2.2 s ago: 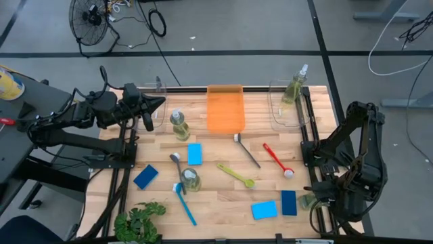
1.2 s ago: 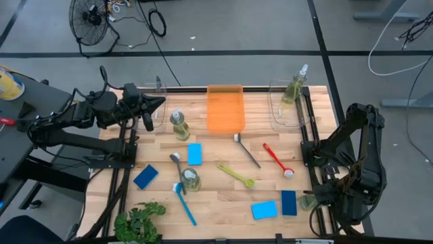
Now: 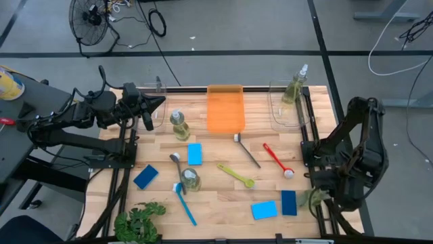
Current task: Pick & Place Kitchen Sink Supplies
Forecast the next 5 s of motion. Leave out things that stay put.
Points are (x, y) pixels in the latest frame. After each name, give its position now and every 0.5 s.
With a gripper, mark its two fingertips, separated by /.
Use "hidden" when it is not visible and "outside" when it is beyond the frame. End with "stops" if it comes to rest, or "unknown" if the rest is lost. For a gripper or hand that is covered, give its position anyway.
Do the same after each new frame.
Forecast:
clear bottle of yellow soap: (315, 197) (302, 189) (288, 176) (279, 160) (280, 144) (284, 126) (288, 108) (297, 99) (302, 95) (300, 92) (295, 89)
robot's right gripper: (328, 192)/(327, 187) (316, 184)/(316, 179) (301, 172)/(303, 168) (297, 155)/(299, 151) (296, 137)/(298, 134) (297, 114)/(300, 111) (301, 99)/(304, 96) (307, 88)/(311, 86) (311, 83)/(315, 82) (306, 79)/(311, 78) (305, 75)/(310, 74)

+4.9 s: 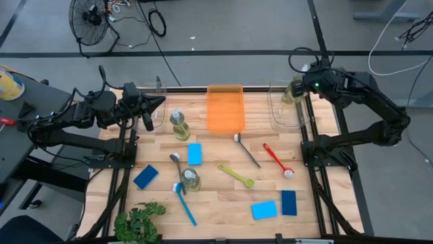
clear bottle of yellow soap: (296, 89) (289, 89) (282, 89) stops
robot's left gripper: (166, 98)/(166, 98) (166, 98)/(166, 98) (166, 98)/(166, 98) (166, 98)/(166, 98) (166, 98)/(166, 98) (166, 98)/(166, 98) (166, 98)/(166, 98) (166, 98)/(166, 99) (174, 110)/(174, 110) (182, 115)/(182, 115) (183, 117)/(183, 119)
robot's right gripper: (304, 76)/(309, 75) (296, 79)/(301, 78) (285, 79)/(290, 78) (285, 77)/(289, 77) (283, 77)/(288, 78) (279, 75)/(288, 74) (280, 75)/(290, 72) (272, 83)/(280, 78) (260, 105)/(265, 97) (259, 113)/(263, 104) (259, 115)/(262, 105)

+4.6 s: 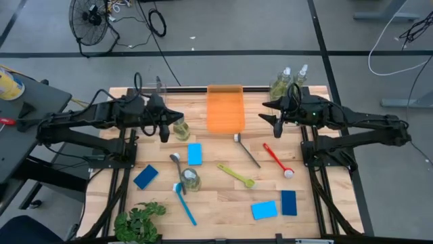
clear bottle of yellow soap: (180, 126) (180, 126) (180, 126) (180, 126) (180, 126) (180, 126) (180, 126) (181, 124) (183, 120) (190, 116) (204, 125)
robot's left gripper: (183, 115)/(183, 116) (179, 116)/(181, 120) (169, 115)/(177, 126) (162, 110)/(172, 122) (166, 112)/(176, 122) (171, 110)/(181, 119) (174, 109)/(181, 115) (177, 112)/(181, 116) (179, 106)/(183, 109) (182, 99)/(186, 103) (198, 106)/(201, 111)

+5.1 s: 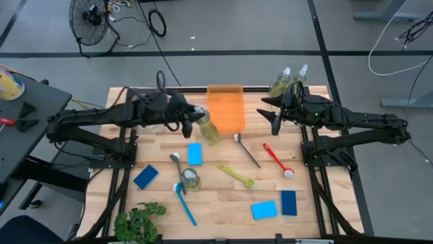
clear bottle of yellow soap: (208, 127) (215, 134) (222, 140) (223, 142) stops
robot's left gripper: (203, 109)/(205, 114) (220, 121)/(221, 126) (225, 126)/(226, 131) (226, 128)/(227, 133) (226, 129)/(228, 138) (224, 127)/(227, 139) (217, 118)/(220, 131) (210, 110)/(215, 122) (210, 109)/(215, 121) stops
robot's right gripper: (257, 110)/(261, 100) (257, 110)/(261, 100) (257, 110)/(261, 100) (257, 110)/(261, 100) (257, 110)/(261, 100) (255, 116)/(258, 106) (248, 128)/(249, 117) (235, 137)/(236, 125) (224, 141)/(224, 128) (221, 141)/(220, 128) (220, 136)/(220, 132)

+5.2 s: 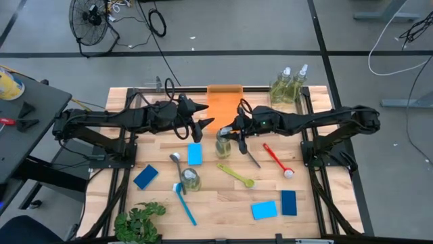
clear bottle of yellow soap: (223, 143) (236, 127) (254, 113) (270, 104) (286, 95) (297, 98) (296, 103) (296, 105) (295, 107) stops
robot's right gripper: (221, 136)/(221, 131) (239, 118)/(240, 113) (256, 103)/(258, 99) (272, 86)/(275, 82) (286, 83)/(290, 80) (301, 83)/(305, 81) (303, 88)/(307, 87) (302, 90)/(307, 89) (301, 93)/(306, 93) (297, 94)/(310, 93) (297, 87)/(312, 81)

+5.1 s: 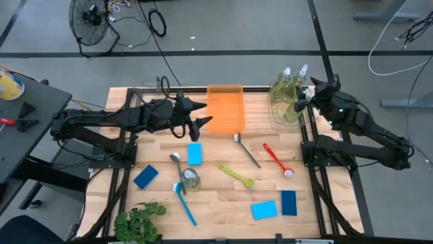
clear bottle of yellow soap: (191, 180) (191, 180) (191, 180) (191, 180) (191, 180) (191, 180) (198, 173) (212, 148) (229, 144) (230, 145) (231, 147)
robot's left gripper: (207, 105)/(212, 117) (207, 125)/(208, 139) (198, 159)/(194, 174) (189, 167)/(185, 181) (192, 168)/(189, 182) (192, 172)/(191, 178) (199, 161)/(198, 168) (211, 137)/(211, 143) (229, 132)/(229, 139) (237, 136)/(237, 142) (238, 136)/(238, 142)
robot's right gripper: (294, 86)/(308, 79) (286, 99)/(293, 87) (279, 105)/(285, 92) (276, 107)/(282, 93) stops

